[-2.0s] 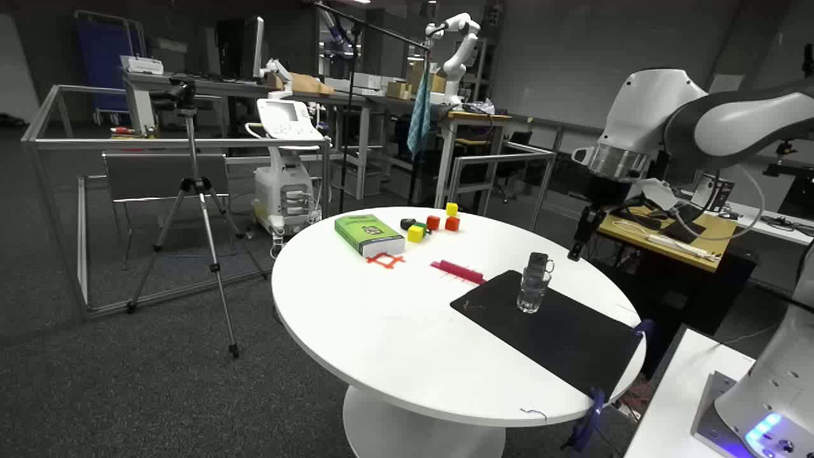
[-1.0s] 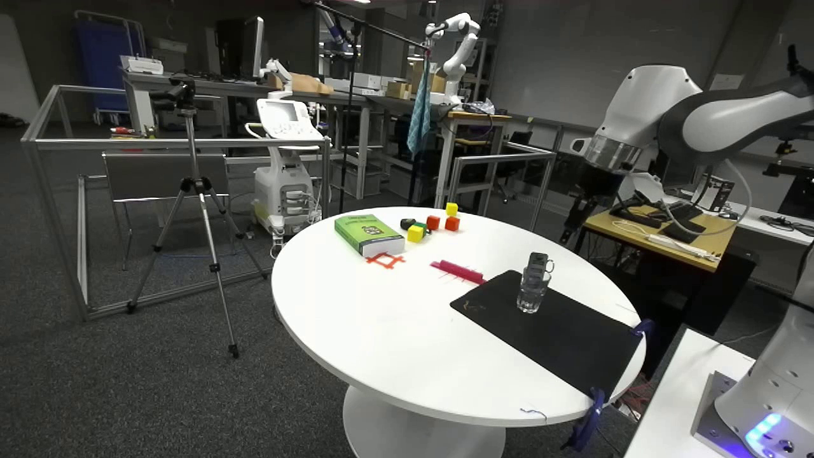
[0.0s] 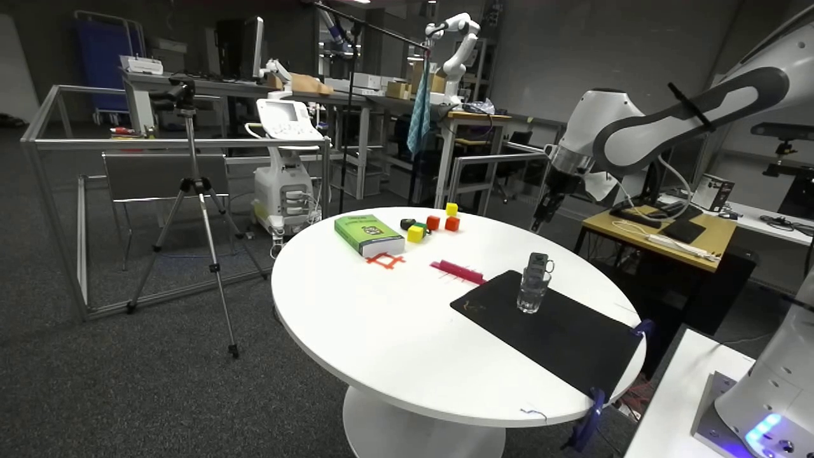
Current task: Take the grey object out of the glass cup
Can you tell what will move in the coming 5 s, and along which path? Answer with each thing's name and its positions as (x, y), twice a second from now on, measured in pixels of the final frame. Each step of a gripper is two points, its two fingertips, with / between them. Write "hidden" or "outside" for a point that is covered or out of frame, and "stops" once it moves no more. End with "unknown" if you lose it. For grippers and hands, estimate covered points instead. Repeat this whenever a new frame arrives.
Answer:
flat grey bar: (533, 281) (533, 281) (533, 281) (533, 281) (533, 281) (533, 281) (533, 281) (532, 280) (533, 275) (536, 264) (539, 251)
gripper: (545, 221)/(533, 231) (542, 225)/(542, 241) (548, 228)/(558, 244) (544, 228)/(554, 244) (540, 235)/(550, 252) (536, 243)/(546, 260) (534, 250)/(542, 263) (536, 257)/(539, 261) (536, 253)/(539, 257) (542, 240)/(544, 244) (547, 227)/(549, 231)

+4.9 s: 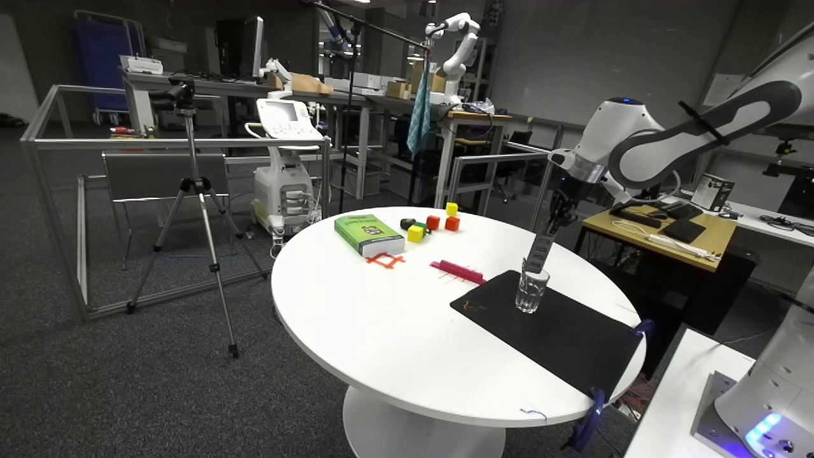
flat grey bar: (539, 253) (541, 238) (551, 239) (541, 242) (532, 245) (523, 248) (519, 249) (515, 249) (514, 260) (513, 270) (513, 281)
gripper: (547, 229)/(549, 233) (550, 220)/(551, 224) (563, 221)/(561, 225) (567, 232)/(562, 233) (560, 240)/(553, 239) (541, 241)/(535, 238) (540, 241)/(534, 239) (535, 245)/(529, 241) (526, 246)/(521, 241) (532, 264)/(526, 259) (531, 278)/(524, 274)

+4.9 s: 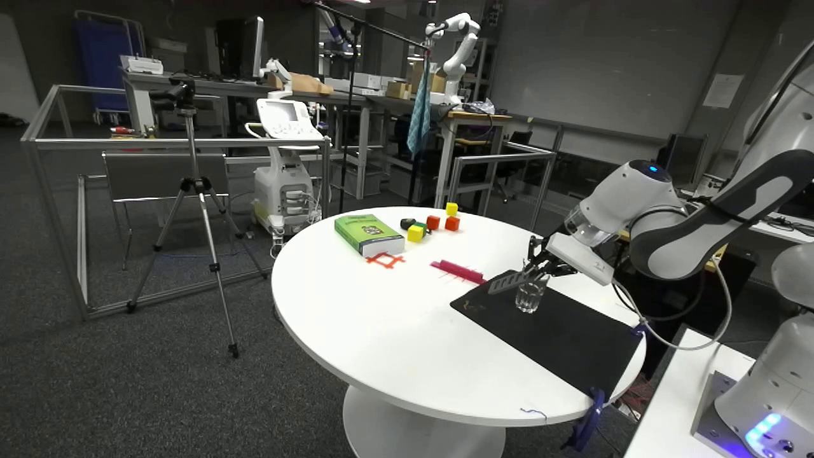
flat grey bar: (513, 280) (514, 288) (514, 295) (510, 299) (504, 301) (498, 303) (495, 306) (493, 309) stops
gripper: (531, 277)/(525, 273) (531, 283)/(524, 279) (532, 292)/(525, 289) (524, 294)/(518, 291) (516, 299)/(510, 295) (516, 307)/(502, 298) (520, 315)/(492, 299) (516, 312)/(487, 296) (519, 297)/(489, 285) (520, 273)/(490, 267) (520, 256)/(494, 257)

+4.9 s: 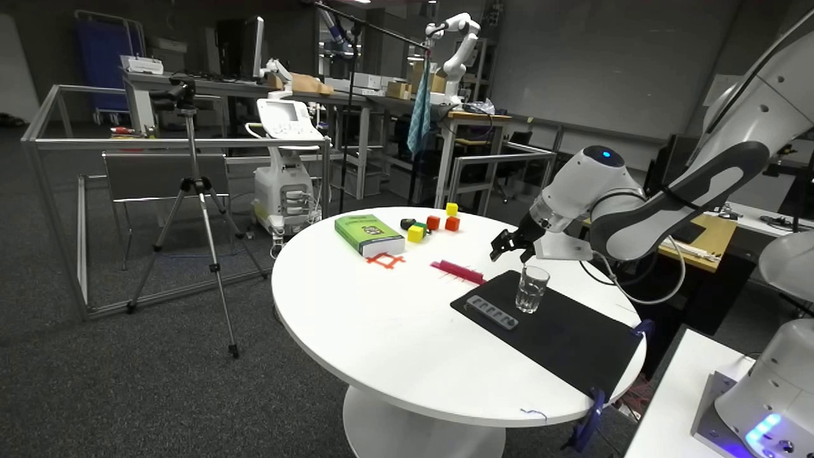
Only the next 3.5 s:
gripper: (519, 259)/(492, 259) (519, 251)/(497, 255) (517, 251)/(499, 256) (521, 240)/(505, 245) (547, 214)/(533, 217) (571, 207)/(556, 212) stops

